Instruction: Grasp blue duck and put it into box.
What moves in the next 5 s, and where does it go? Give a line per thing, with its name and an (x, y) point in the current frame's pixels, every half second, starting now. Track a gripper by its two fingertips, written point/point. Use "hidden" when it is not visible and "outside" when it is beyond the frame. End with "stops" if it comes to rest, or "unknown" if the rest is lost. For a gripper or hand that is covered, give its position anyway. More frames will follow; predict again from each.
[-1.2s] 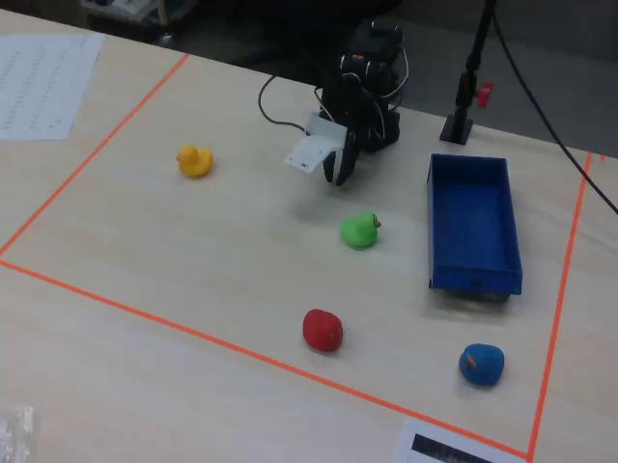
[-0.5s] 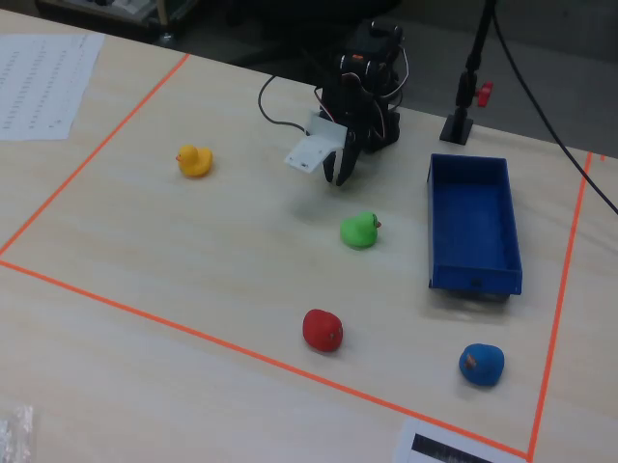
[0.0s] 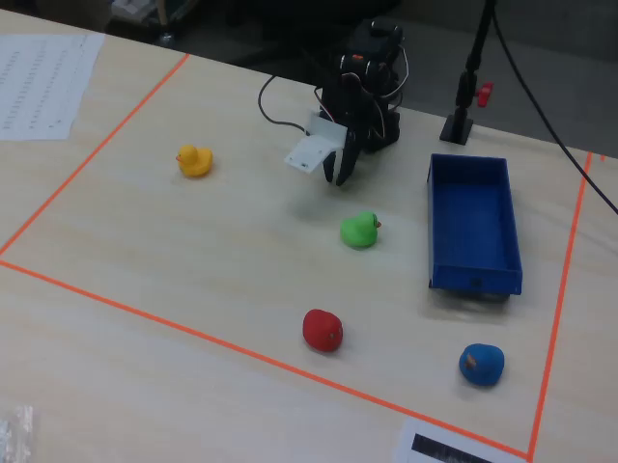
gripper: (331, 183)/(334, 185) (331, 183)/(334, 185) (331, 183)/(334, 185) (329, 183)/(330, 184) (338, 169)/(371, 179) (433, 243)/(480, 245) (468, 300)/(518, 299) (453, 306)/(501, 302) (462, 327)/(509, 320) (475, 341)/(522, 333) (475, 360)/(521, 351)

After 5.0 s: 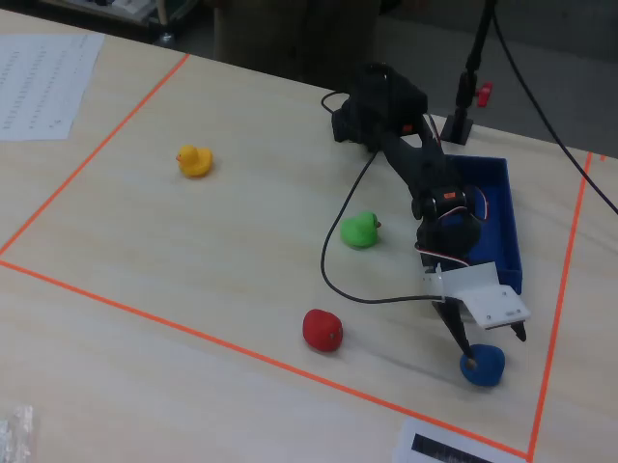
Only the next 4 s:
blue rubber duck: (482, 365) (482, 365) (477, 362) (475, 302) (476, 217) (469, 220) (471, 226) stops
gripper: (475, 360)/(521, 351) (462, 369)/(507, 361) (460, 372)/(478, 369) (463, 327)/(471, 326) (484, 200)/(491, 200) (452, 213)/(489, 219) (352, 178)/(358, 178) (334, 192)/(334, 192) (337, 186)/(346, 189)

